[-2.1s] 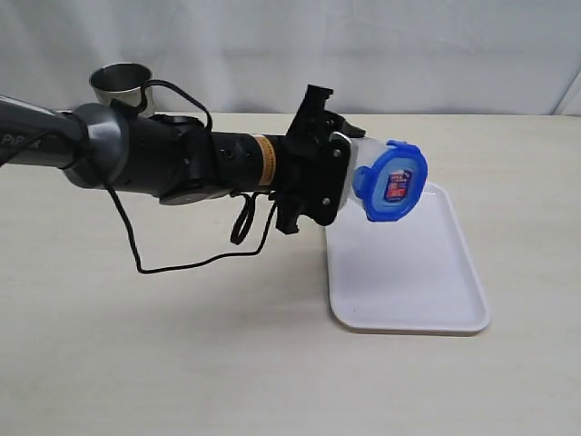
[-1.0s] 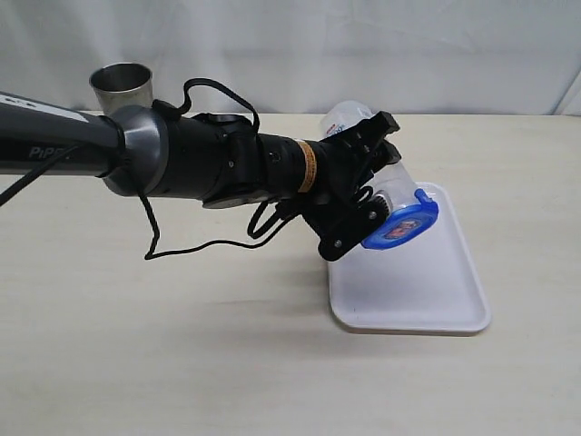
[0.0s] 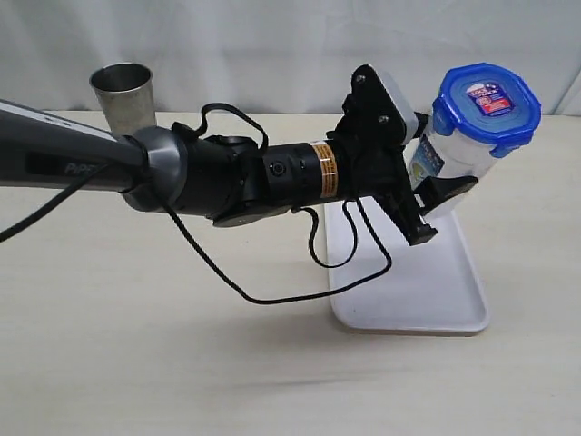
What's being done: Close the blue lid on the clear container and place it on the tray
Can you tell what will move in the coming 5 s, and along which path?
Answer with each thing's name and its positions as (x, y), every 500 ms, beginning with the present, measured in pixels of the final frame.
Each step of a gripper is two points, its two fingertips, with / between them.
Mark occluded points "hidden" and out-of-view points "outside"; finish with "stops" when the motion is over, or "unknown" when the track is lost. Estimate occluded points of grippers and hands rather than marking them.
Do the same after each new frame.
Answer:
clear container with blue lid: (467, 141) (434, 179) (417, 202) (419, 202) (414, 200) stops
robot's left gripper: (441, 125)/(475, 177) (401, 174)/(439, 202) (403, 190)/(434, 230) (389, 175)/(434, 220) (388, 177)/(434, 227) (388, 183)/(432, 236) (361, 185)/(404, 236) (340, 178)/(365, 211) (333, 176)/(333, 176) (226, 118)/(226, 118) (45, 96)/(45, 96)

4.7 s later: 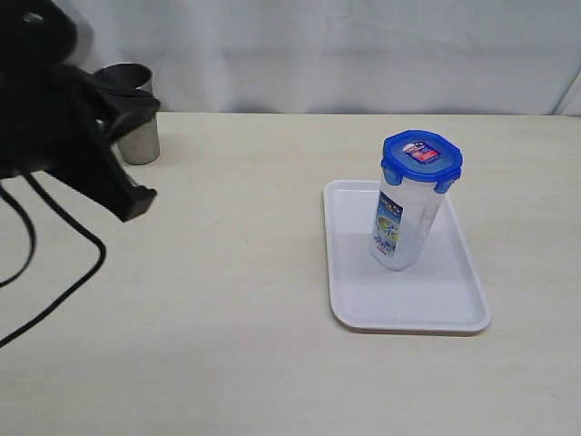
robot's left gripper: (143, 102)/(143, 102) outside outside (32, 106)/(32, 106) outside outside outside outside stops

